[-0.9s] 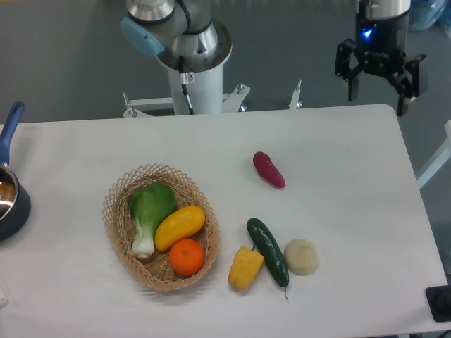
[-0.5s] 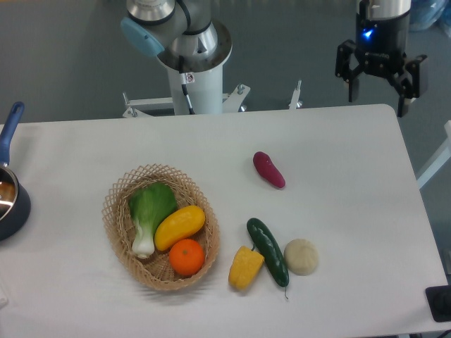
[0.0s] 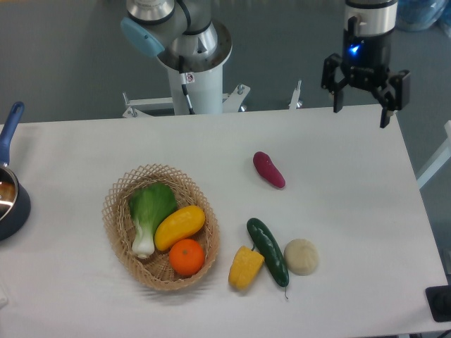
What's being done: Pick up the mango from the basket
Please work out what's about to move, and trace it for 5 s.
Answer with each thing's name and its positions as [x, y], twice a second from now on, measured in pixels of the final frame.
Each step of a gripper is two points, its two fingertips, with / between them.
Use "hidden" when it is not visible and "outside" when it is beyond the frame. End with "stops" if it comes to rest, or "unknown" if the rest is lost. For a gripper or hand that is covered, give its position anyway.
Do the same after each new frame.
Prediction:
gripper: [382, 126]/[340, 112] [349, 150]/[307, 136] [304, 173]/[264, 157] [253, 196]/[223, 173] [220, 212]/[196, 184] [205, 218]/[181, 191] [202, 227]/[179, 199] [198, 235]/[176, 206] [196, 234]/[175, 206] [191, 229]/[180, 214] [194, 226]/[183, 213]

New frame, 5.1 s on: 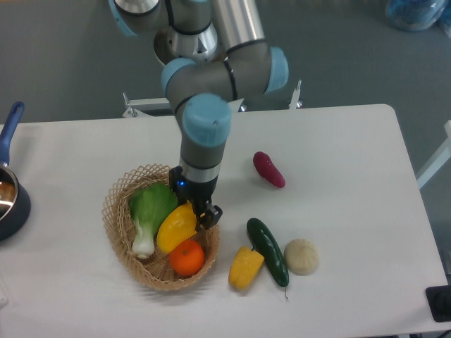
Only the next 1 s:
yellow mango: [178, 227] [198, 223] [224, 227]
gripper: [197, 226]/[186, 213] [214, 222]/[198, 210] [243, 228]/[223, 217]

